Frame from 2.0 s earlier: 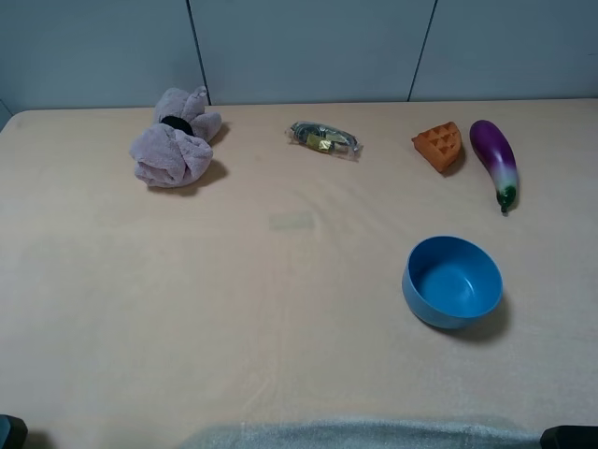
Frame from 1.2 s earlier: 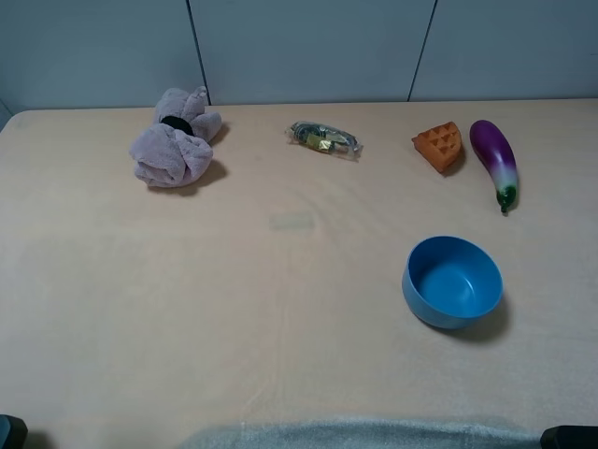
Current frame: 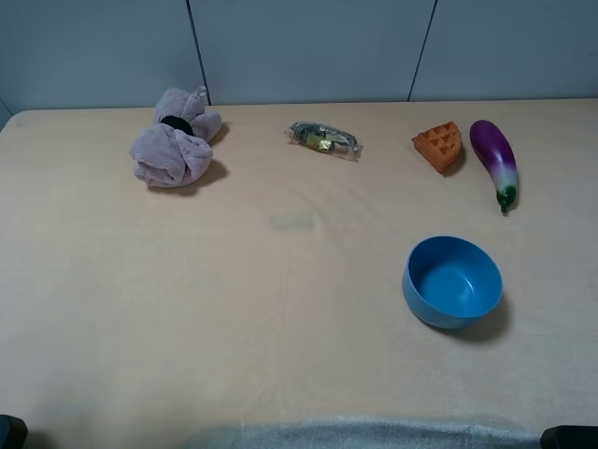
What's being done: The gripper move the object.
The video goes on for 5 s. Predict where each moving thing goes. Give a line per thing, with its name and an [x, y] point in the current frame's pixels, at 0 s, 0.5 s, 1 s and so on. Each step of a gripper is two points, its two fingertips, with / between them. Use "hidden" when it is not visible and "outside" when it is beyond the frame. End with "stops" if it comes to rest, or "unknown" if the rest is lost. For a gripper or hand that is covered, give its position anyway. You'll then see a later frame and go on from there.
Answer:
black robot gripper: outside outside outside [83, 187]/[79, 192] [148, 179]/[142, 182] [239, 178]/[232, 178] [320, 194]/[306, 183] [377, 218]/[345, 187] [432, 235]/[381, 189] [438, 259]/[389, 211] [440, 278]/[392, 231]

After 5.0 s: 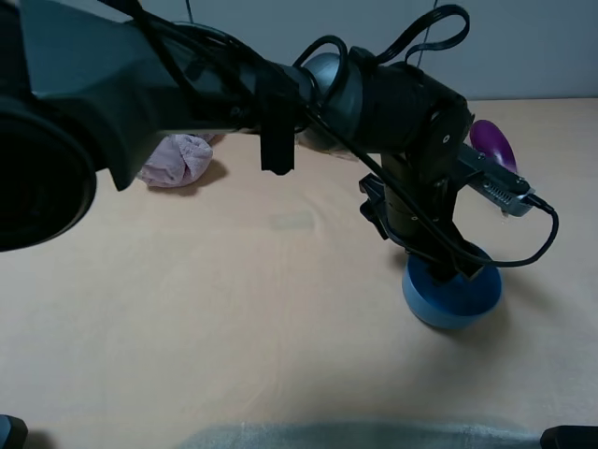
blue plastic bowl: [452, 283] [452, 283] [452, 283] [448, 291] [448, 290] [462, 274] [460, 253] [466, 214] [465, 174] [394, 165] [323, 157]
black robot gripper: [440, 278]/[392, 231] [438, 281]/[396, 240] [435, 284]/[400, 249] [422, 274]/[414, 265] [421, 272]/[415, 265] [429, 253]/[421, 246] [424, 229]/[416, 221] [423, 190]/[415, 183] [416, 154]/[409, 146] [350, 148]/[341, 140] [284, 142]/[274, 133]

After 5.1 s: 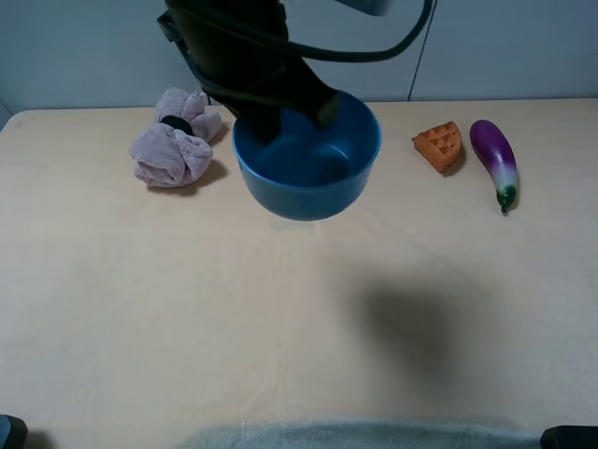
blue plastic bowl: [306, 154] [251, 170] [195, 185] [167, 190] [156, 188] [179, 206] [189, 205] [191, 214] [192, 219] stops
black robot gripper: [268, 140]/[258, 132] [216, 159]/[206, 152] [164, 177]/[154, 171] [139, 186]/[129, 181] [126, 188]/[116, 184] [152, 205]/[143, 200] [163, 205]/[155, 201] [168, 211]/[159, 206] [178, 214]/[152, 207] [186, 211]/[134, 202] [173, 196]/[110, 189]

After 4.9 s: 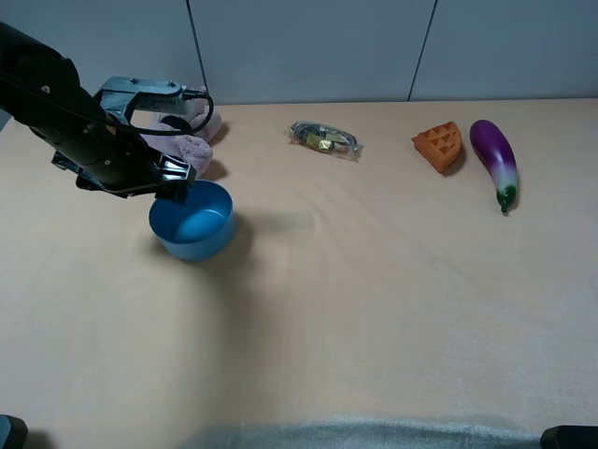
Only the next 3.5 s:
black robot gripper: [180, 200]/[123, 194] [148, 182]/[67, 175] [78, 181]/[1, 176] [3, 192]/[0, 196] outside outside outside outside

